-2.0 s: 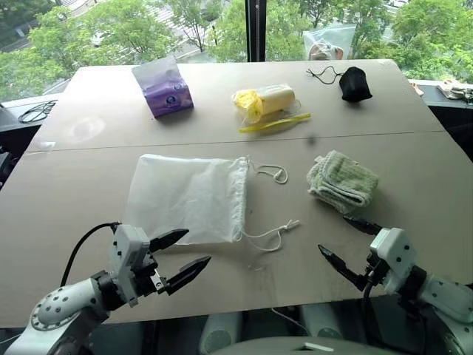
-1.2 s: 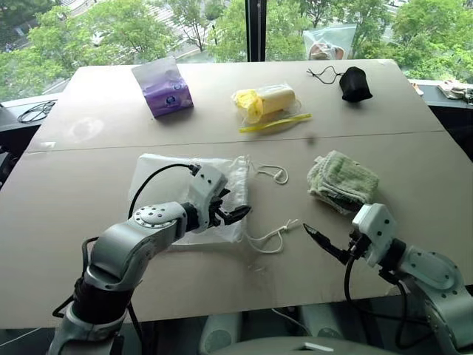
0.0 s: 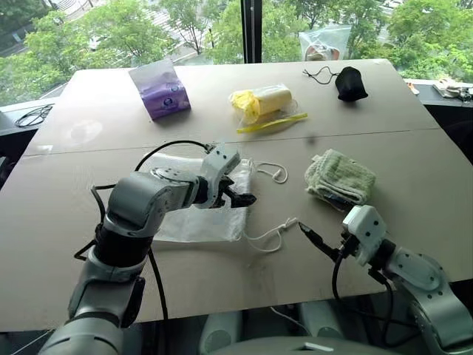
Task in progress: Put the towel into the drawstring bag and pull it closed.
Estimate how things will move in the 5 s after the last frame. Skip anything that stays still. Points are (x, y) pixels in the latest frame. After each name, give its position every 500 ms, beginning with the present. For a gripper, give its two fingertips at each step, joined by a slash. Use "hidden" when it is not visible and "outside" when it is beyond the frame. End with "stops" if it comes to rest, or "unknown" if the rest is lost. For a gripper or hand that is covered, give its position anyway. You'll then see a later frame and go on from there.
white drawstring bag: (192, 198) (184, 189) (174, 178) (175, 171) (175, 168) (192, 164) (197, 169) (200, 173) (210, 175) stops
green folded towel: (342, 182) (342, 182) (342, 182) (342, 182) (342, 182) (342, 182) (338, 182) (322, 186) (259, 185) (260, 193) (257, 186)
left gripper: (234, 182)/(256, 199) (218, 187)/(232, 204) (201, 179)/(206, 196) (198, 177)/(208, 195) (205, 174)/(210, 177) (217, 161)/(220, 163) (225, 163)/(227, 165) (227, 168)/(229, 169) (241, 170)/(242, 172) (240, 165)/(242, 167) (238, 166)/(240, 169)
right gripper: (323, 197)/(299, 222) (320, 195)/(296, 220) (317, 194)/(293, 219) (316, 193)/(291, 220) (314, 192)/(290, 217) (372, 152)/(341, 160) (353, 171)/(336, 181) (325, 182)/(320, 183) (261, 179)/(258, 181) (259, 189)/(255, 191) (256, 179)/(253, 180)

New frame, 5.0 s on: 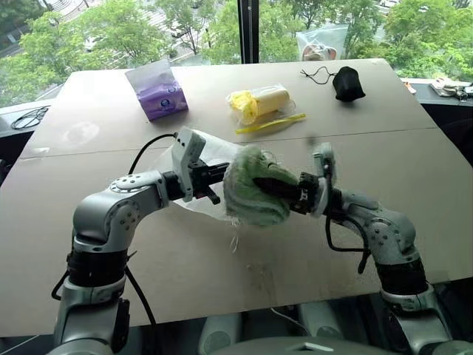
white drawstring bag: (209, 174) (209, 176) (204, 167) (193, 147) (194, 141) (186, 150) (192, 135) (195, 123) (214, 115) (208, 119) (212, 119)
green folded towel: (257, 186) (253, 188) (255, 195) (253, 177) (251, 173) (236, 186) (248, 165) (251, 154) (264, 141) (258, 144) (260, 153)
left gripper: (238, 166)/(240, 169) (239, 168)/(241, 170) (241, 174)/(243, 176) (240, 183)/(243, 185) (228, 180)/(230, 181) (247, 170)/(249, 172) (250, 169)/(252, 171) (254, 173)/(256, 175) (253, 174)/(255, 175) (270, 160)/(272, 162) (271, 146)/(274, 148)
right gripper: (256, 179)/(253, 180) (254, 182)/(251, 183) (259, 191)/(256, 192) (251, 171)/(249, 173) (248, 160)/(245, 163) (237, 176)/(234, 178) (247, 162)/(244, 164) (251, 147)/(248, 150) (264, 134)/(261, 137) (258, 140)/(255, 143) (260, 144)/(257, 147)

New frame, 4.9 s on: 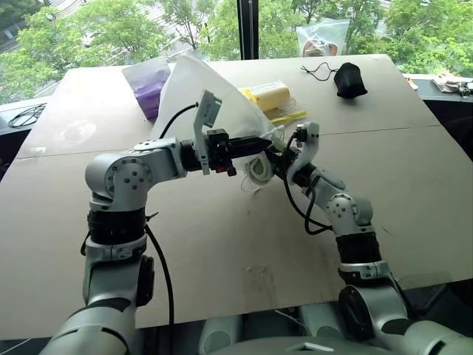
white drawstring bag: (210, 118) (222, 126) (236, 133) (230, 154) (229, 163) (228, 160) (212, 141) (208, 134) (226, 151) (250, 150) (242, 136)
green folded towel: (258, 154) (268, 149) (286, 172) (275, 182) (273, 186) (275, 184) (260, 172) (251, 161) (260, 177) (262, 171) (253, 153)
left gripper: (271, 141)/(273, 143) (275, 165)/(277, 166) (283, 155)/(285, 158) (268, 166)/(270, 168) (262, 168)/(264, 170) (264, 165)/(266, 166) (266, 170)/(269, 172) (270, 183)/(272, 185) (268, 187)/(270, 190) (254, 164)/(256, 166) (241, 137)/(247, 145)
right gripper: (259, 145)/(256, 148) (267, 143)/(264, 146) (287, 158)/(285, 160) (273, 168)/(270, 171) (271, 169)/(263, 176) (285, 174)/(269, 185) (265, 171)/(259, 175) (257, 157)/(254, 160) (264, 171)/(260, 175) (288, 177)/(268, 184) (314, 162)/(290, 178)

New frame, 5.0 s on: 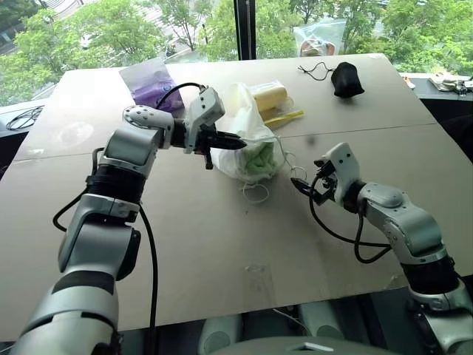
white drawstring bag: (242, 136) (240, 132) (234, 135) (234, 135) (235, 105) (235, 67) (236, 85) (253, 101) (258, 75) (243, 155) (241, 181)
green folded towel: (253, 153) (251, 149) (252, 151) (256, 152) (247, 110) (235, 57) (235, 85) (253, 128) (258, 107) (246, 153) (244, 170)
left gripper: (241, 137)/(247, 145) (237, 132)/(244, 139) (223, 151)/(234, 162) (243, 181)/(253, 188) (206, 129)/(213, 133) (152, 56)/(158, 57) (126, 26)/(130, 25) (113, 40)/(117, 40) (53, 10)/(57, 11) (161, 120)/(165, 121) (222, 156)/(228, 161)
right gripper: (314, 162)/(290, 178) (301, 162)/(293, 168) (294, 161)/(290, 164) (294, 159)/(291, 161) (314, 106)/(310, 107) (339, 40)/(334, 40) (362, 0)/(357, 2) (412, 37)/(407, 40) outside (362, 202)/(366, 208) (351, 173)/(351, 183)

